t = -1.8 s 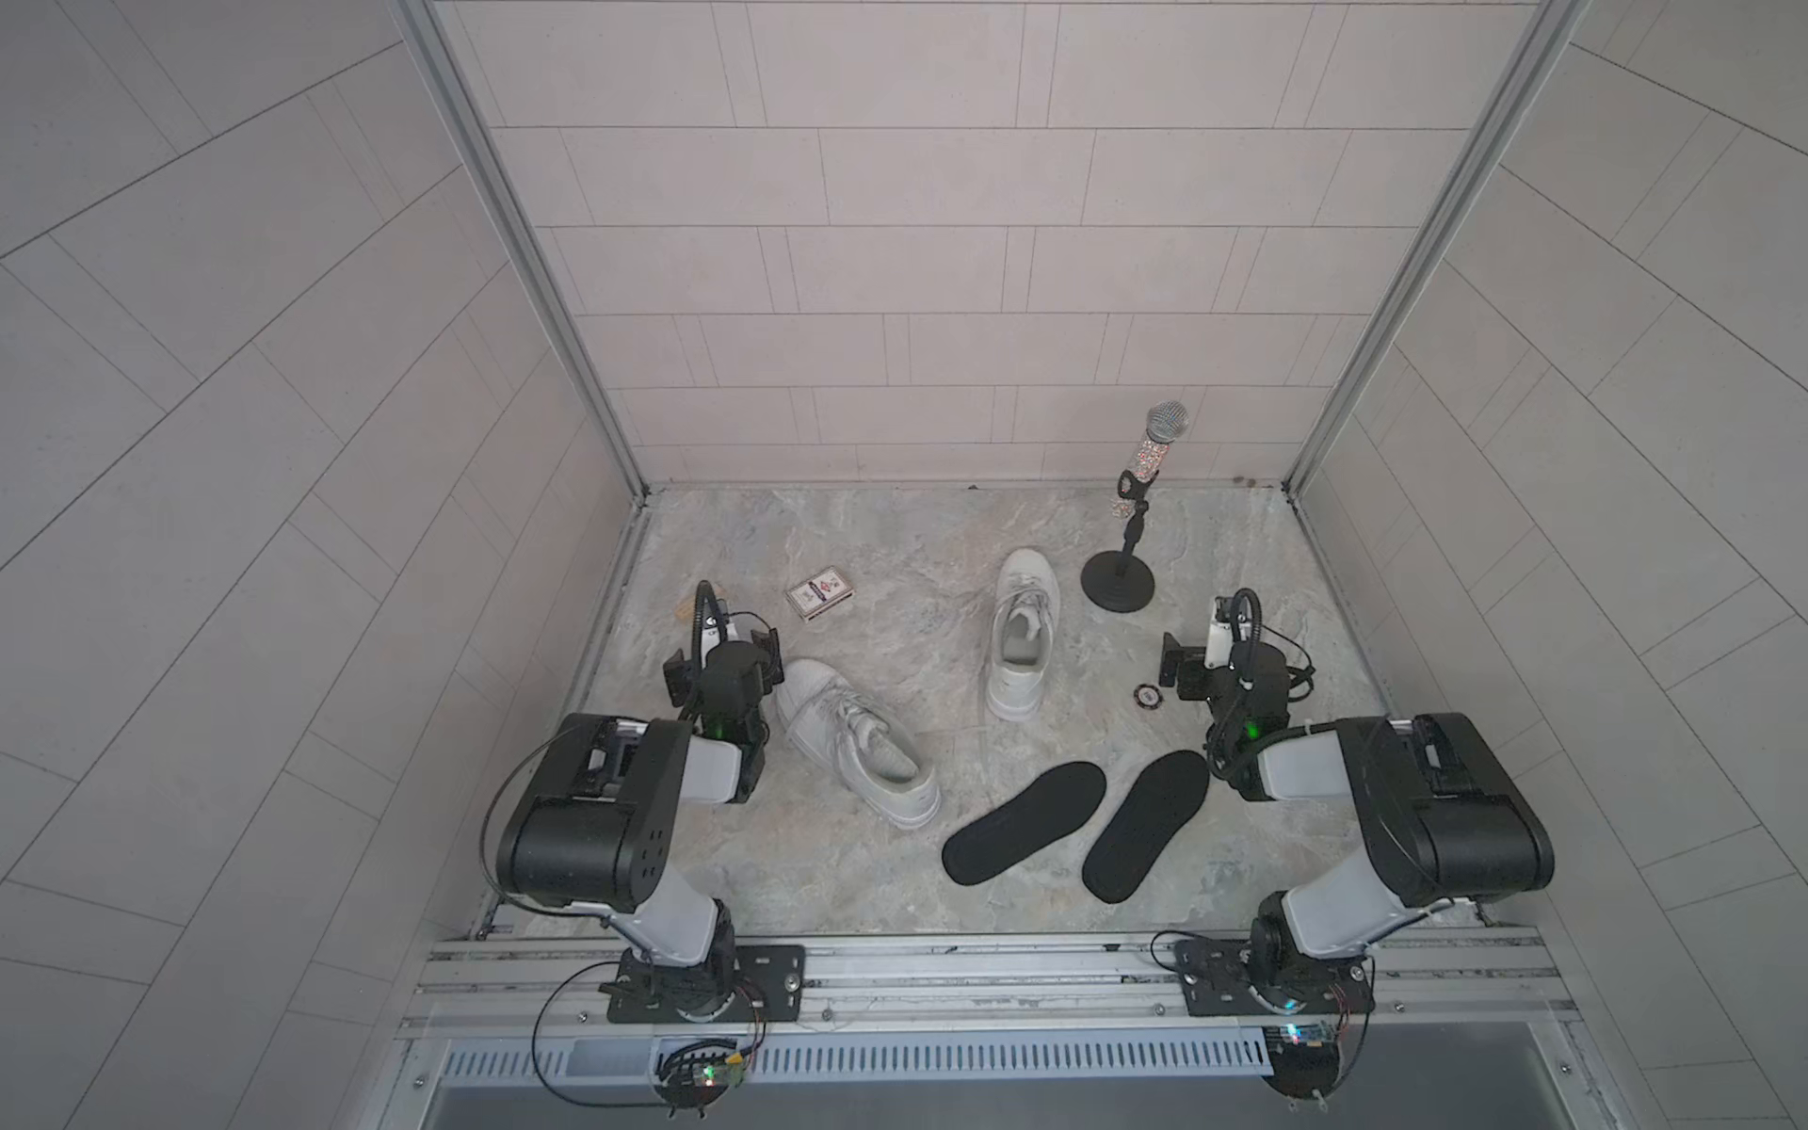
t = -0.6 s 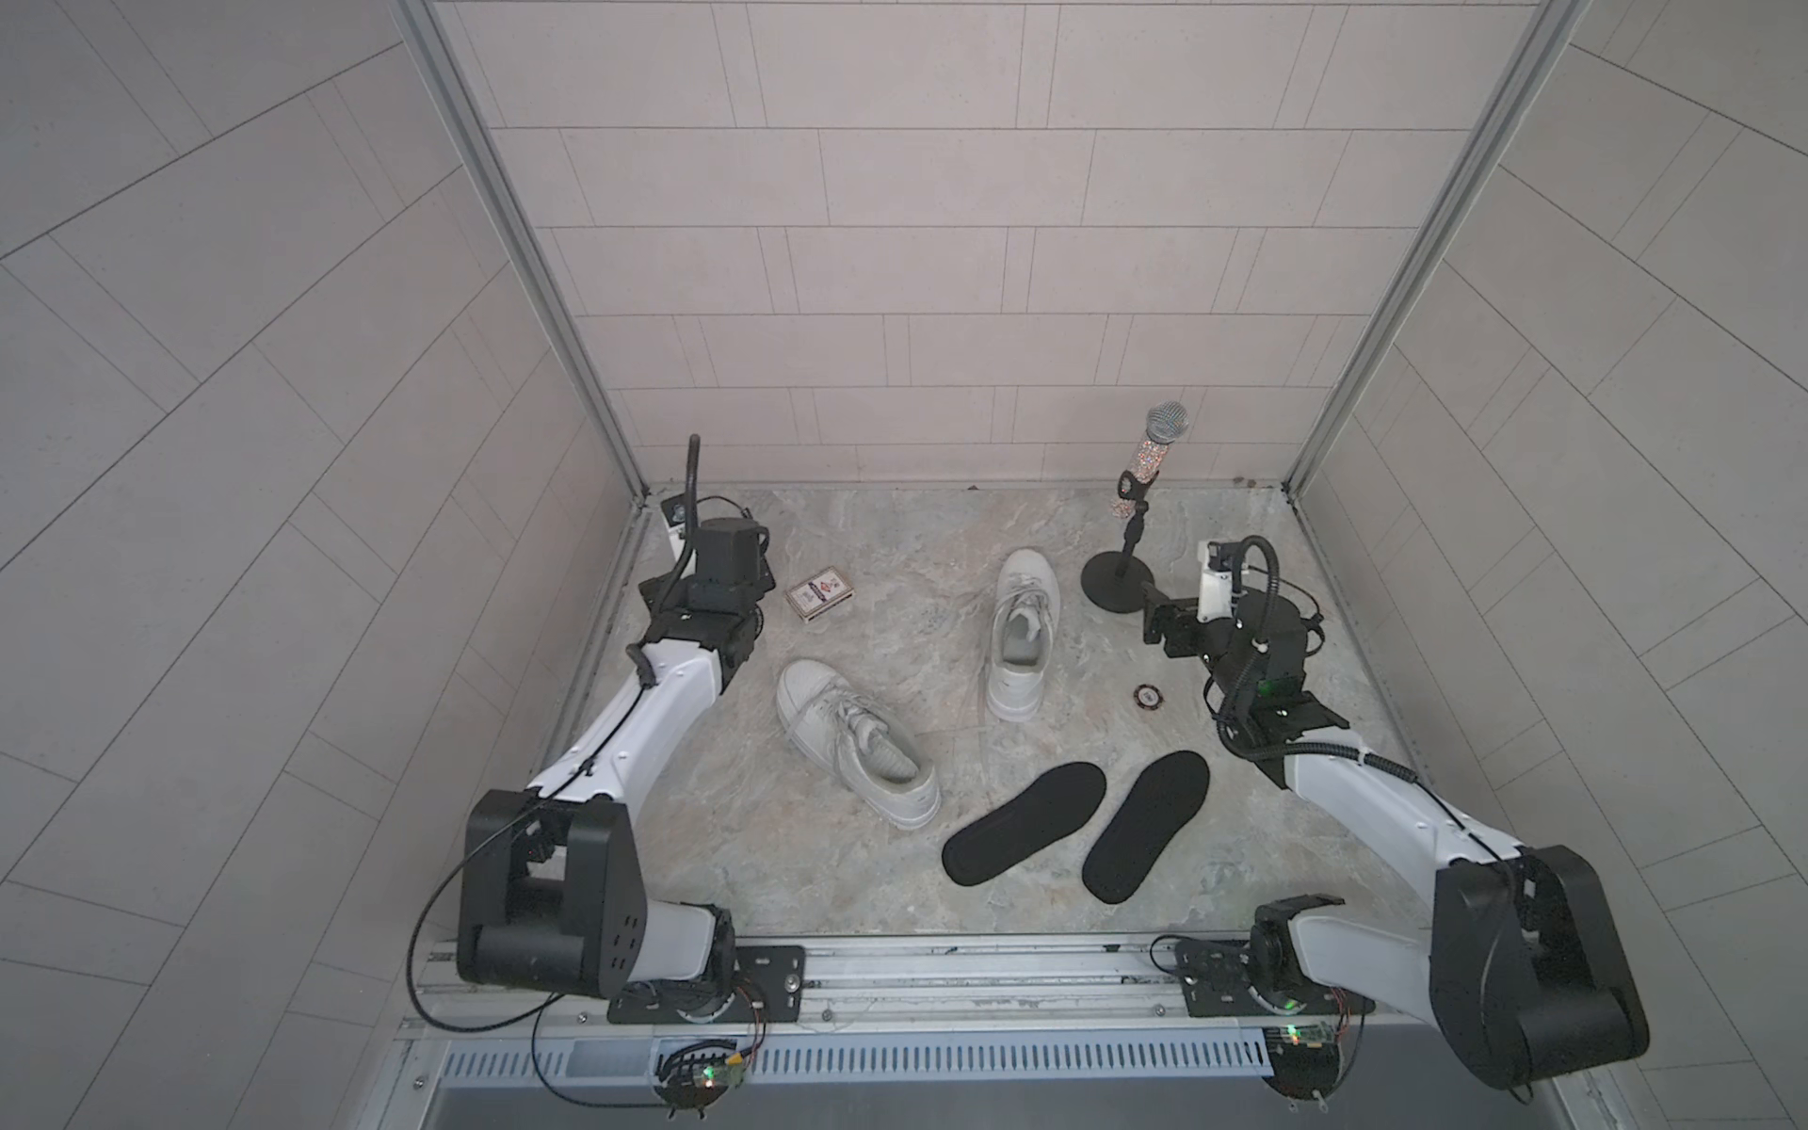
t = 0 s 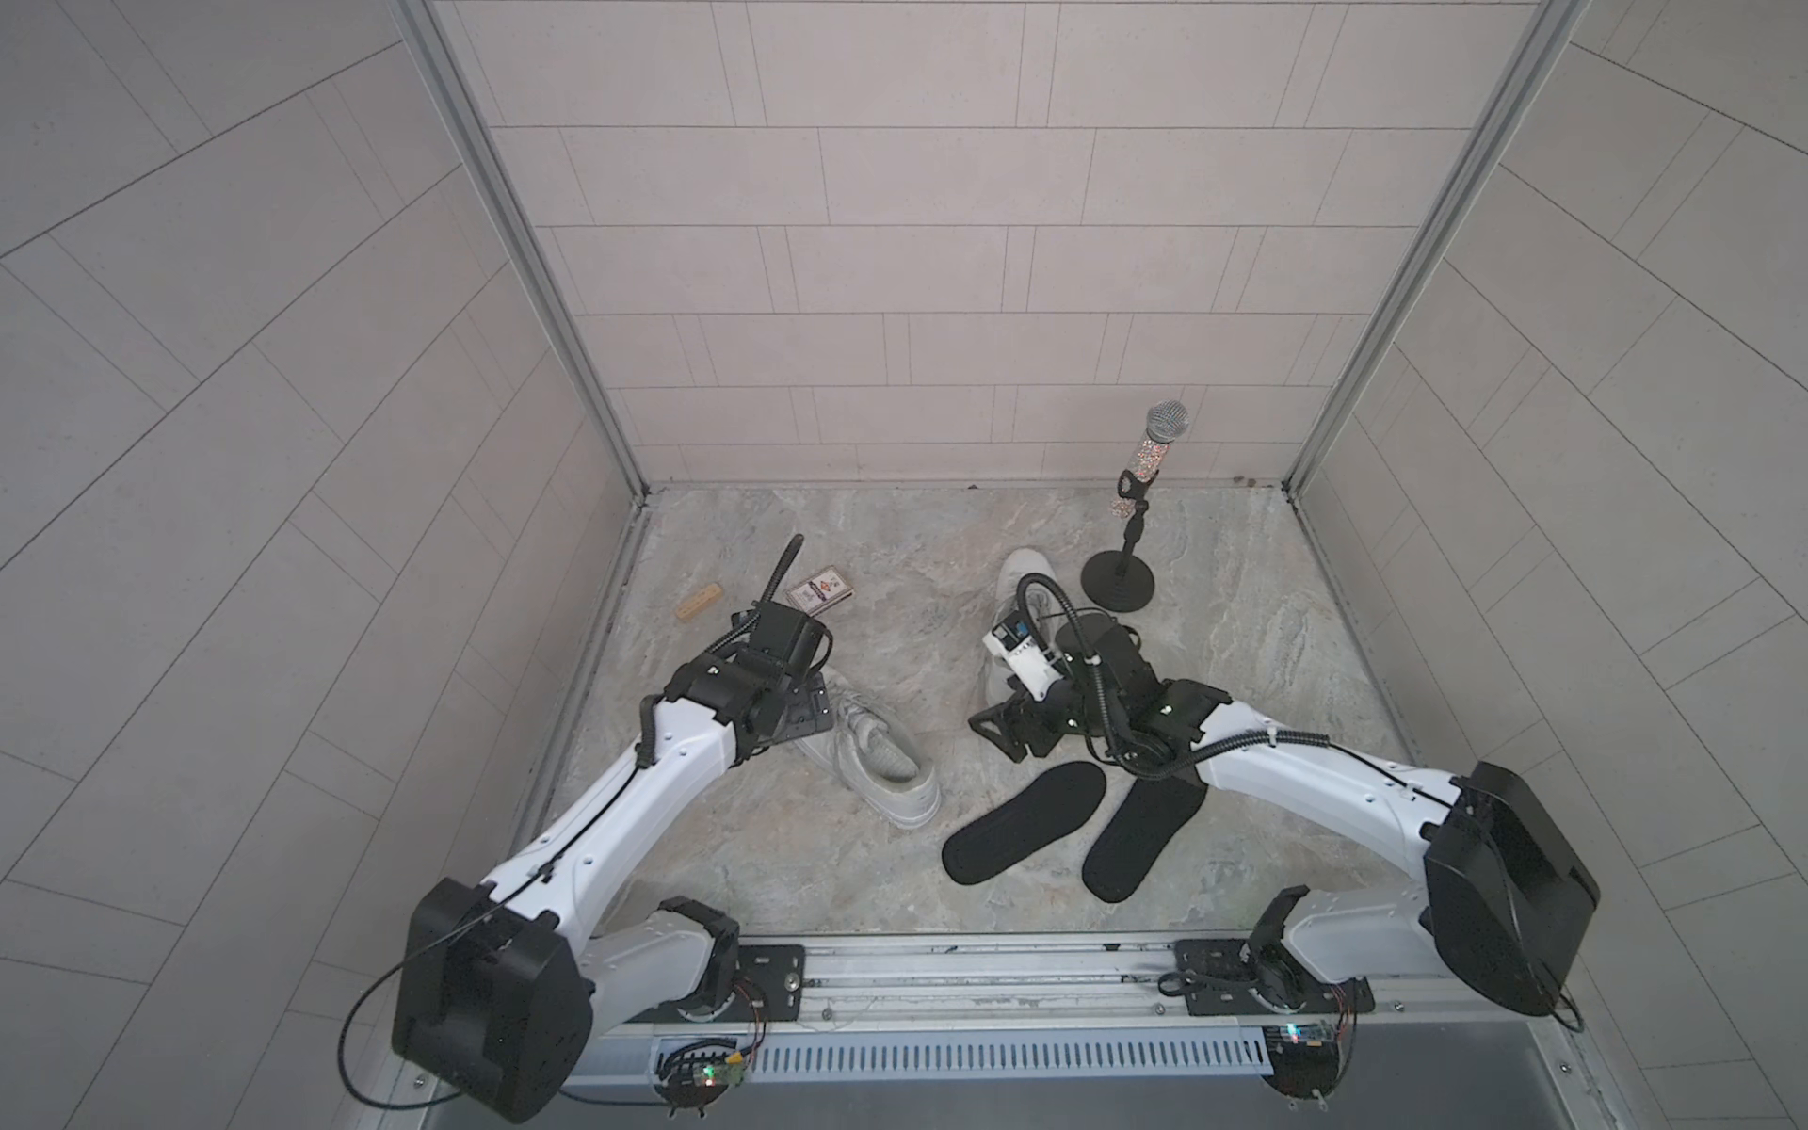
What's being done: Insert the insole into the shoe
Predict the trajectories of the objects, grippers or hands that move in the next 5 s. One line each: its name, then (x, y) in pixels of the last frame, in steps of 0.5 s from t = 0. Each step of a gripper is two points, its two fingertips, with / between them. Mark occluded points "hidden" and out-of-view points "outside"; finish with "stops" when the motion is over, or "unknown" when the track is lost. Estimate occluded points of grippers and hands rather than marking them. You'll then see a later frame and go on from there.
white sneaker: (859, 743) (859, 743) (870, 734) (877, 722) (883, 710) (890, 698) (884, 700) (878, 702) stops
left gripper: (794, 734)/(831, 720) (839, 763)/(862, 734) (853, 768)/(873, 740) (847, 767)/(867, 738) (840, 765)/(862, 736) (833, 763)/(856, 734) (851, 750)/(871, 725) (869, 737)/(887, 716) (867, 726)/(884, 706) (860, 728)/(877, 709) (852, 740)/(869, 720)
right gripper: (989, 749)/(972, 718) (927, 751)/(910, 726) (896, 760)/(884, 740) (909, 743)/(897, 723) (922, 726)/(911, 706) (935, 709)/(924, 689) (924, 711)/(913, 692) (914, 714)/(903, 694) stops

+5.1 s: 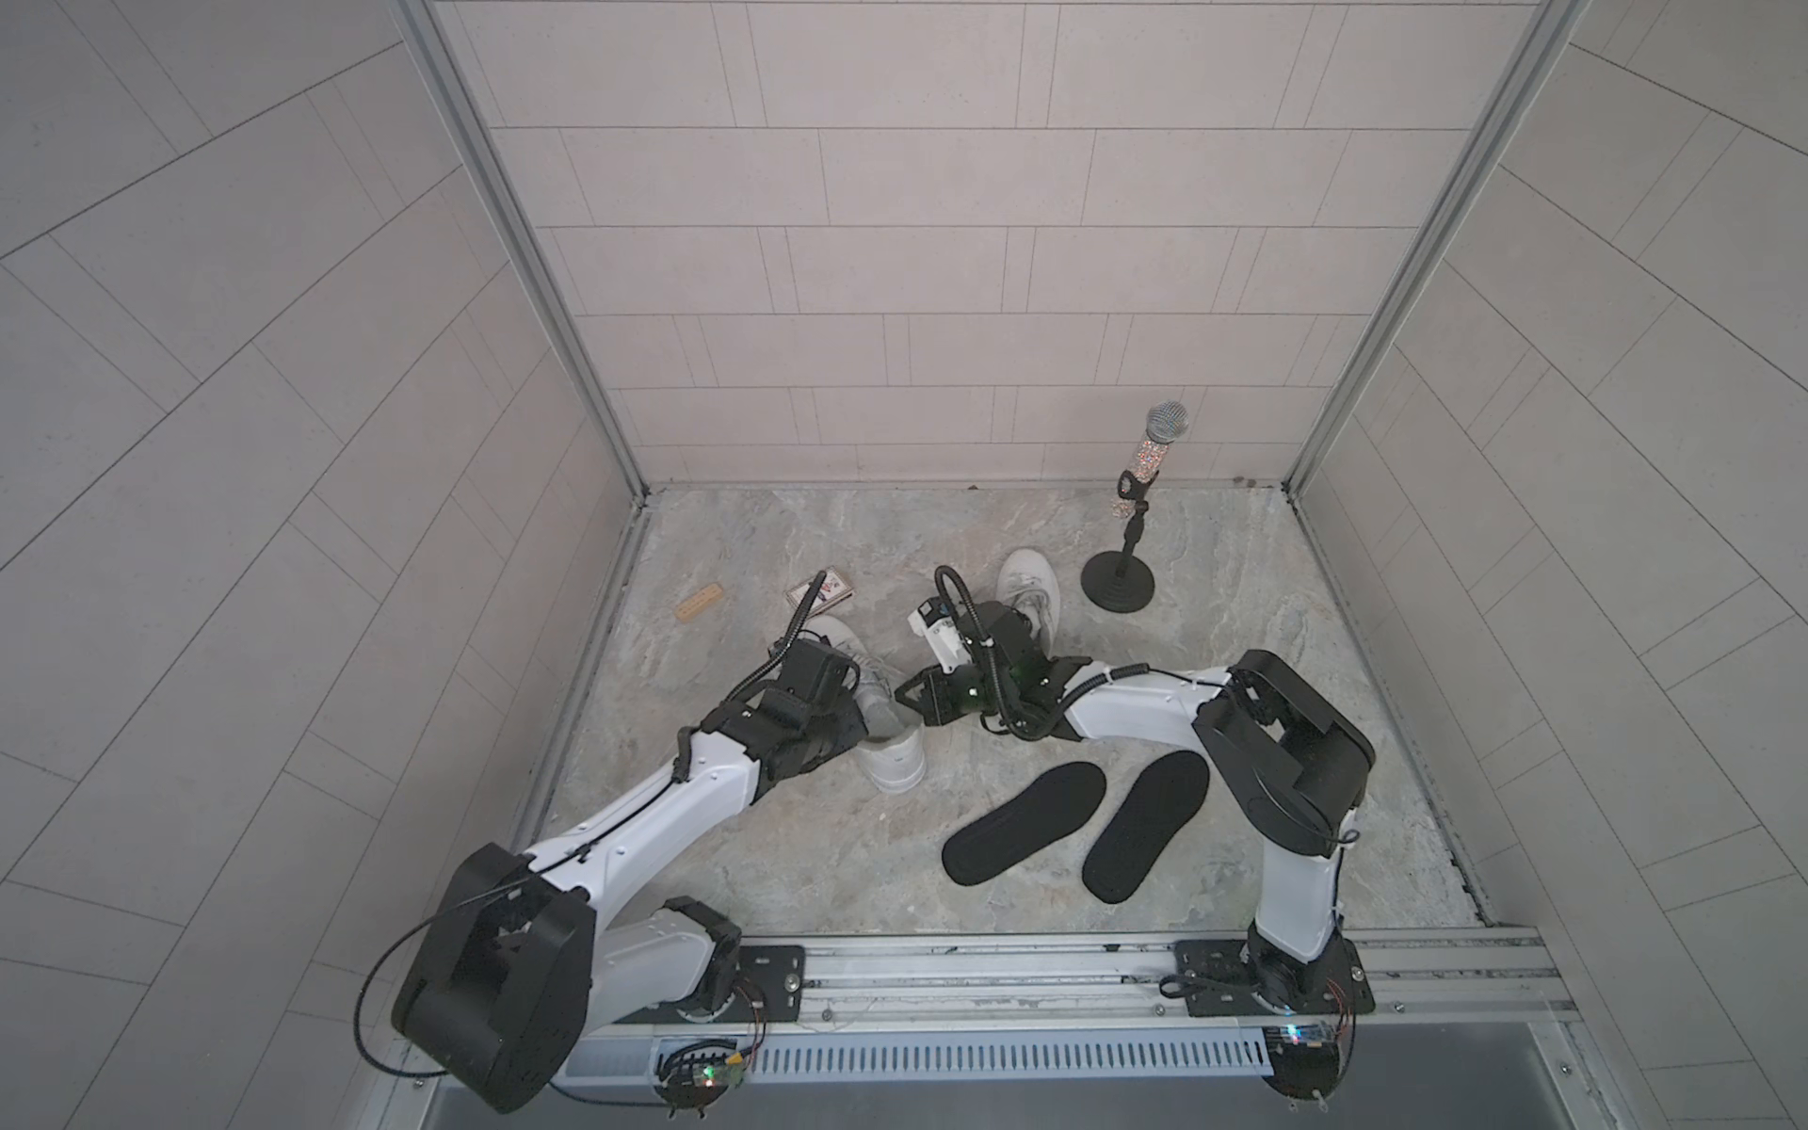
left gripper: (850, 743)/(867, 723) (845, 751)/(862, 732) (840, 743)/(859, 727) (843, 728)/(868, 715) (893, 713)/(916, 705) (916, 703)/(937, 697) (910, 695)/(929, 692) (898, 678)/(918, 678) (879, 675)/(898, 678) (864, 677)/(884, 680) (845, 683)/(865, 686)
right gripper: (907, 712)/(896, 695) (904, 712)/(893, 695) (912, 703)/(901, 685) (954, 679)/(940, 656) (991, 670)/(979, 646) (1006, 668)/(994, 645) (1003, 672)/(992, 650) (975, 695)/(960, 672) (960, 692)/(949, 670) (938, 686)/(927, 663) (926, 692)/(915, 670)

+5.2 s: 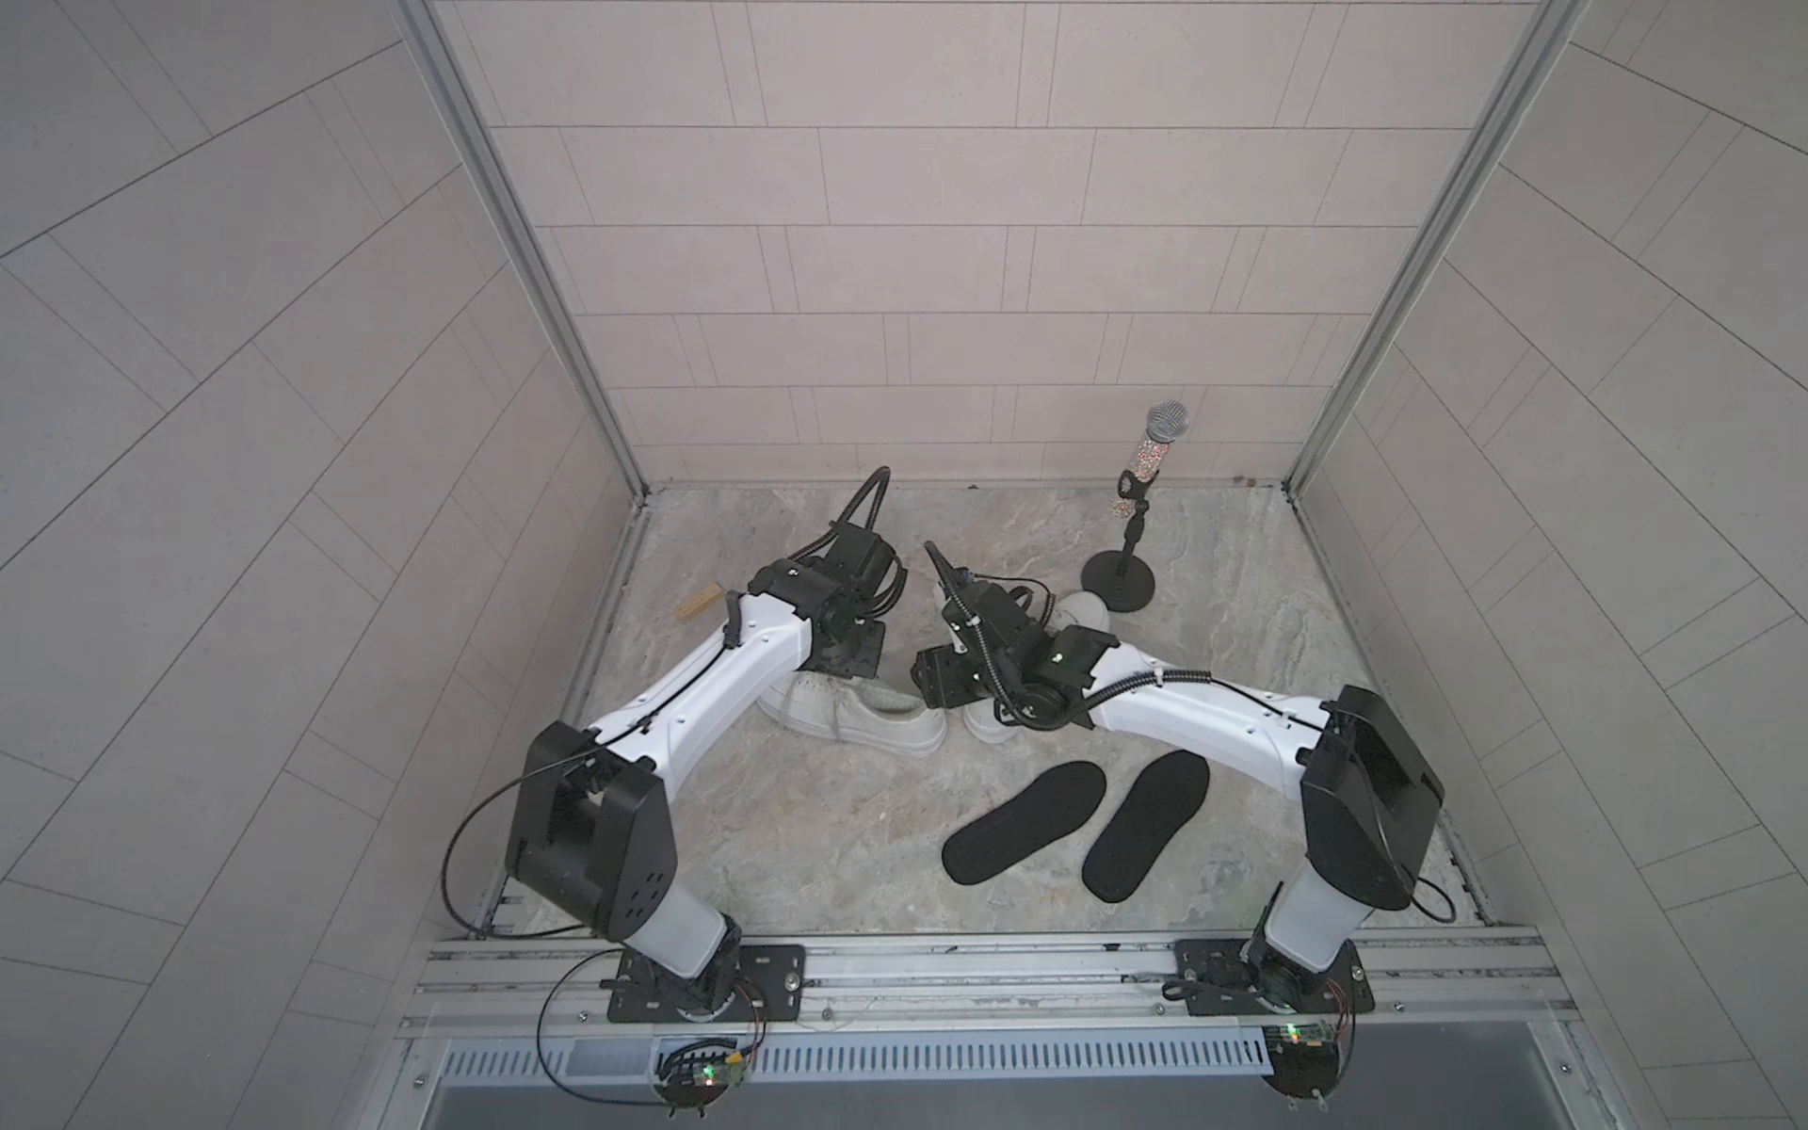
left gripper: (836, 686)/(856, 689) (828, 692)/(845, 695) (819, 695)/(836, 698) (823, 695)/(840, 698) (829, 692)/(846, 694) (834, 683)/(854, 686) (870, 712)/(896, 709) (969, 797)/(997, 780) (992, 815)/(1020, 795) (997, 818)/(1025, 796) (993, 794)/(1021, 777)
right gripper: (924, 698)/(912, 675) (901, 718)/(890, 698) (929, 732)/(921, 712) (935, 737)/(927, 718) (932, 737)/(923, 716) (918, 733)/(907, 709) (960, 715)/(949, 689) (1085, 686)/(1076, 661) (1119, 694)/(1112, 668) (1130, 710)/(1125, 683) (1147, 739)/(1142, 712)

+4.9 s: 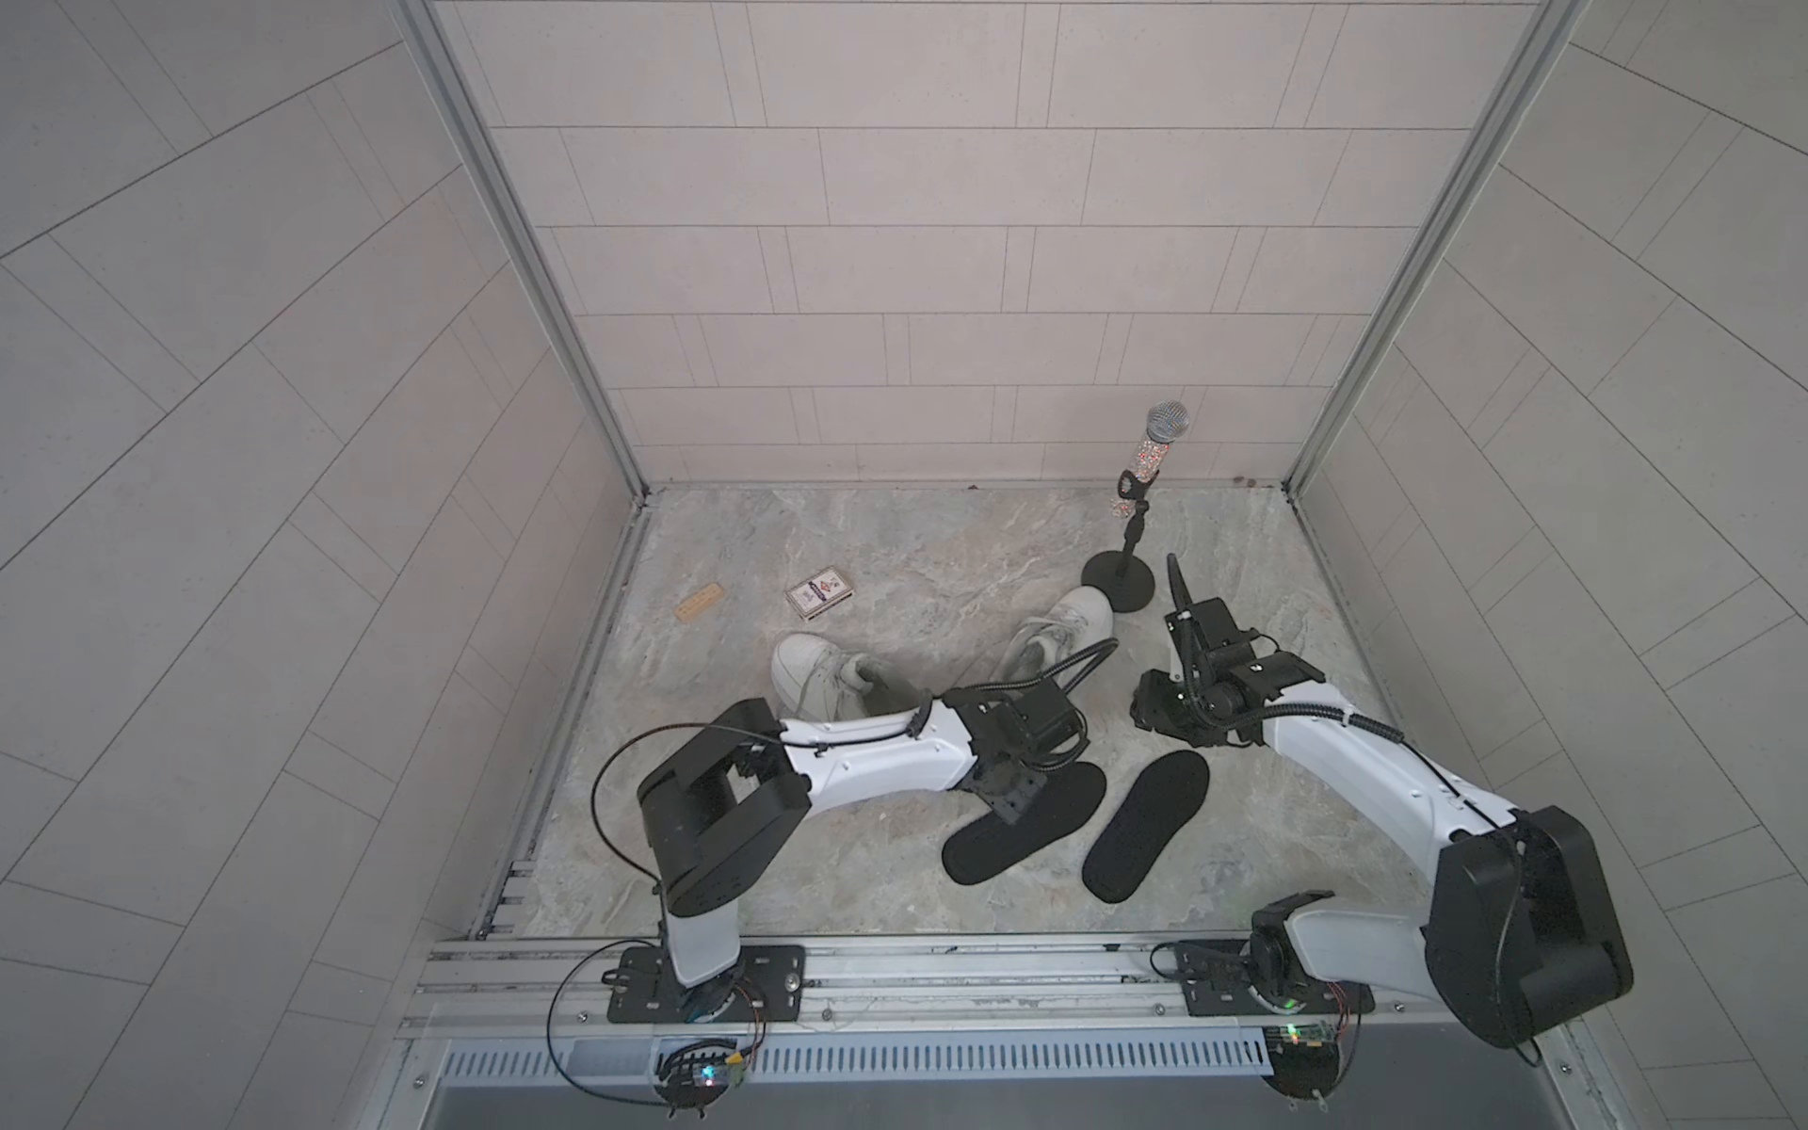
black insole: (1144, 825) (1144, 825) (1141, 828) (1149, 773) (1112, 733) (1053, 712) (1023, 701) (1013, 702) (1002, 711) stops
left gripper: (1000, 819)/(1028, 797) (966, 692)/(994, 698) (966, 692)/(994, 698) (984, 698)/(1008, 688) (993, 696)/(1019, 675) (983, 685)/(1004, 666) (970, 676)/(983, 662) (959, 673)/(970, 662) (942, 675)/(953, 663) stops
right gripper: (1138, 723)/(1136, 695) (1181, 802)/(1170, 780) (1167, 814)/(1158, 797) (1161, 765)/(1156, 750) (1128, 734)/(1123, 720) (1082, 719)/(1076, 707) (1055, 706)/(1049, 695) (1043, 705)/(1037, 694) (1031, 716)/(1025, 705) (995, 737)/(989, 726) (983, 747)/(977, 736)

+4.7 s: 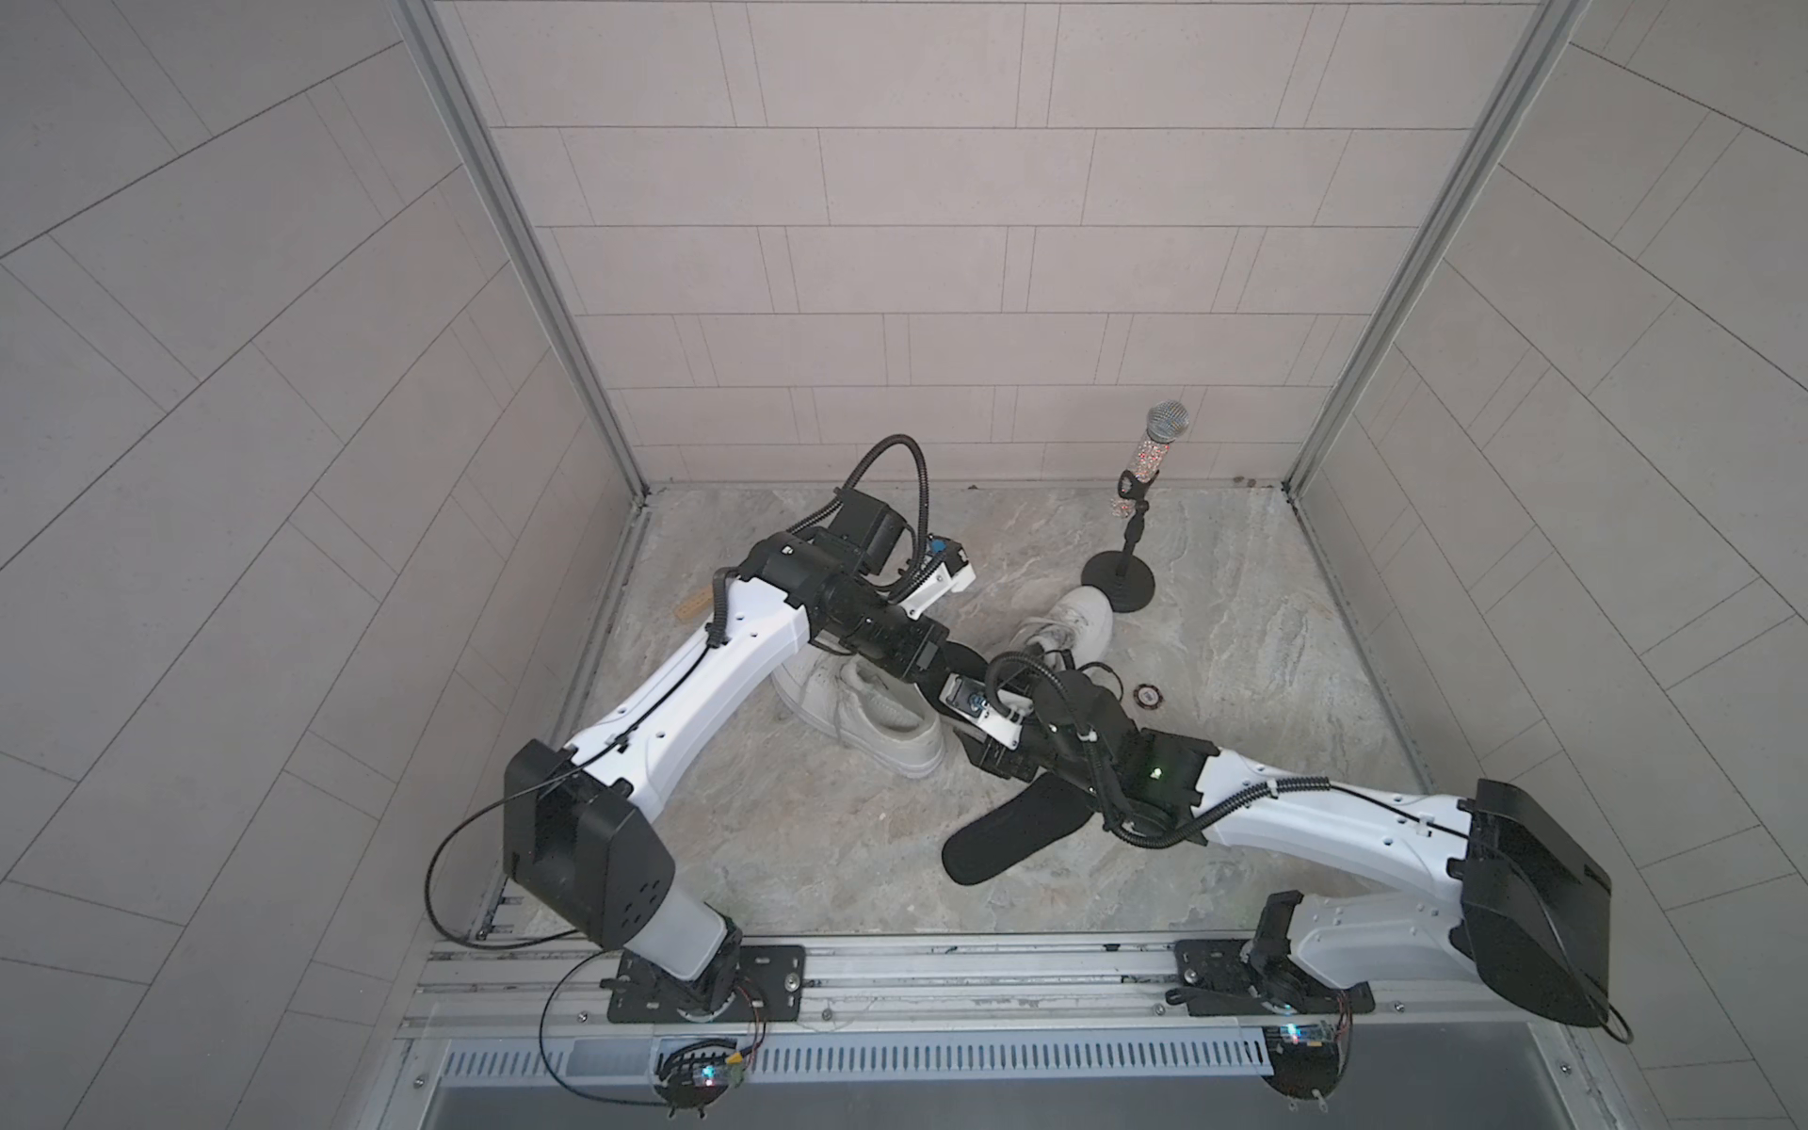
black insole: (994, 718) (996, 712) (997, 706) (998, 712) (999, 717) (999, 723) (990, 735) (980, 749) (965, 756) stops
left gripper: (935, 678)/(946, 667) (935, 672)/(946, 660) (935, 667)/(946, 653) (904, 679)/(921, 668) (872, 691)/(896, 683) (852, 698)/(877, 694) (855, 701)/(874, 697) (862, 706)/(876, 701) (864, 702)/(877, 695) stops

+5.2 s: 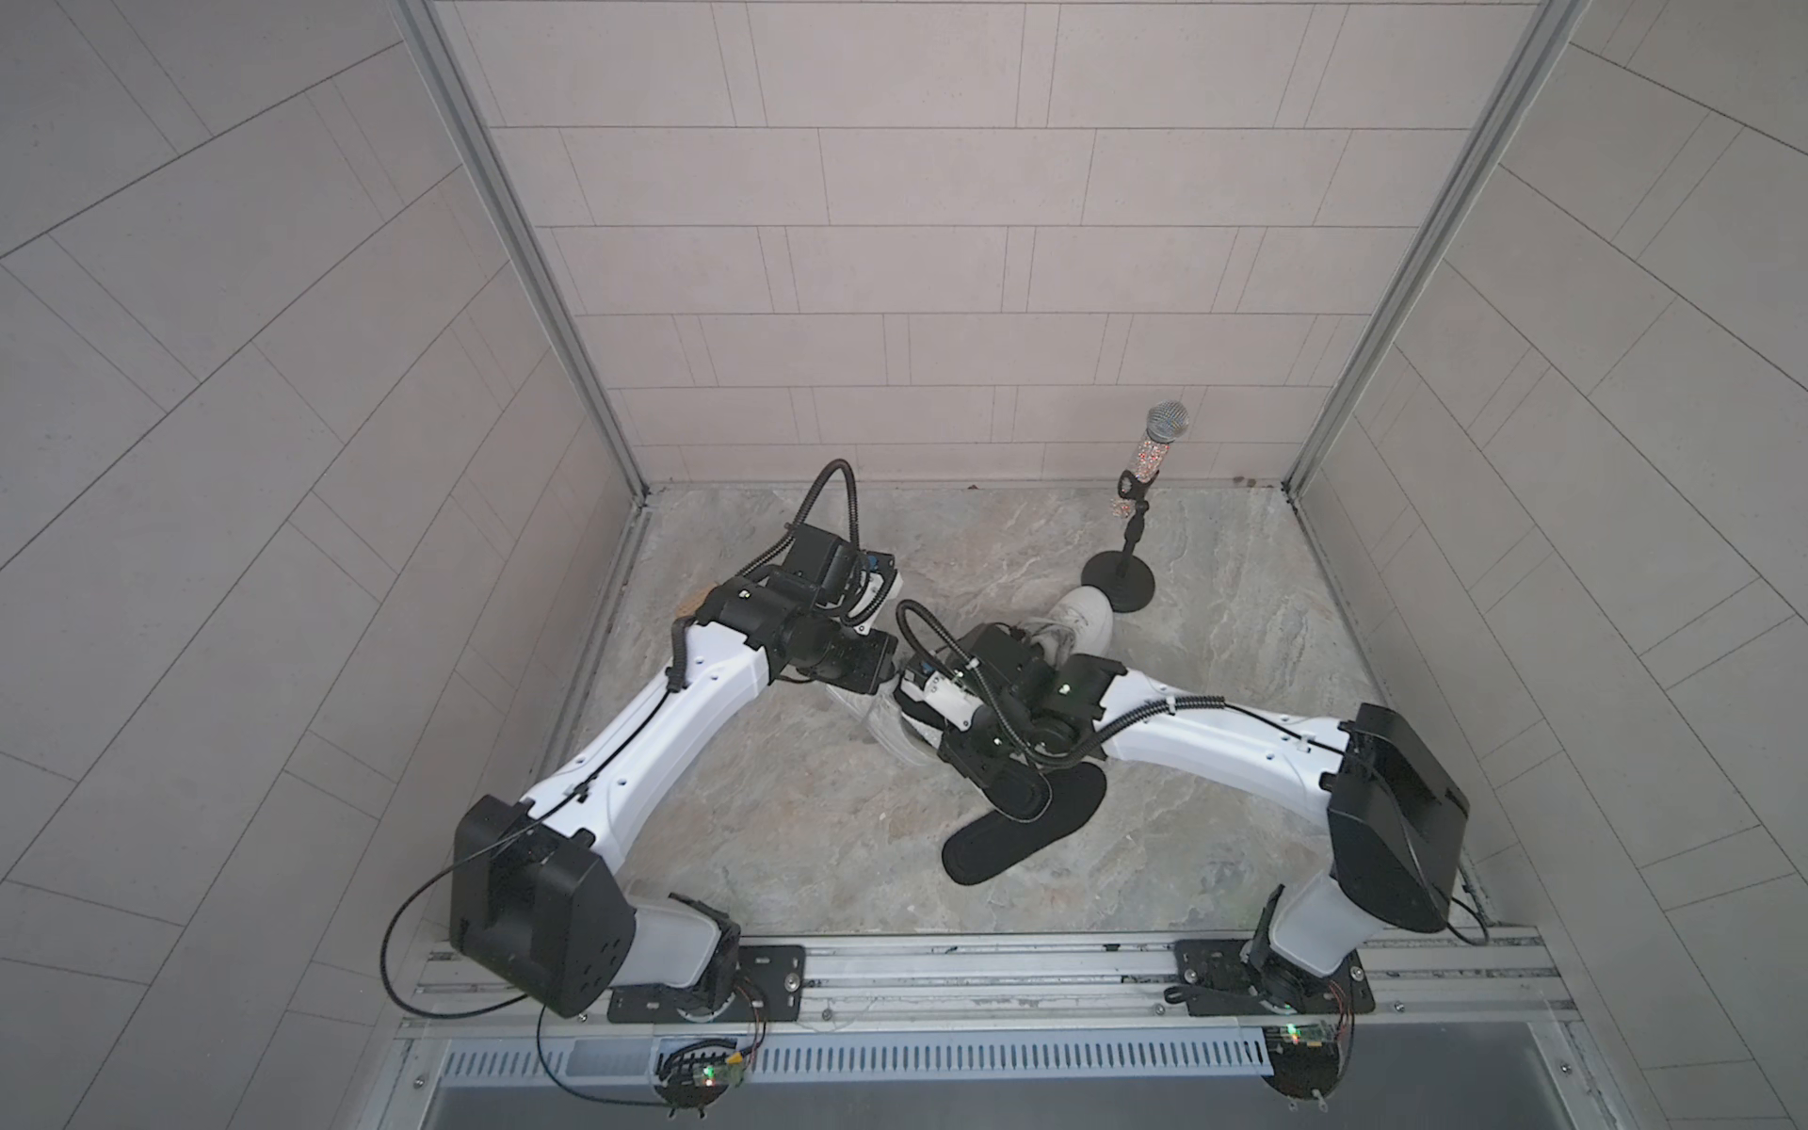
black insole: (972, 746) (963, 725) (957, 710) stops
right gripper: (949, 754)/(944, 743) (947, 744)/(942, 733) (942, 735)/(937, 723) (930, 727)/(926, 714) (918, 720)/(915, 706) (915, 720)/(912, 706) (921, 725)/(918, 711) (930, 732)/(928, 718) (929, 736)/(924, 720) (950, 713)/(939, 692) (972, 704)/(958, 683)

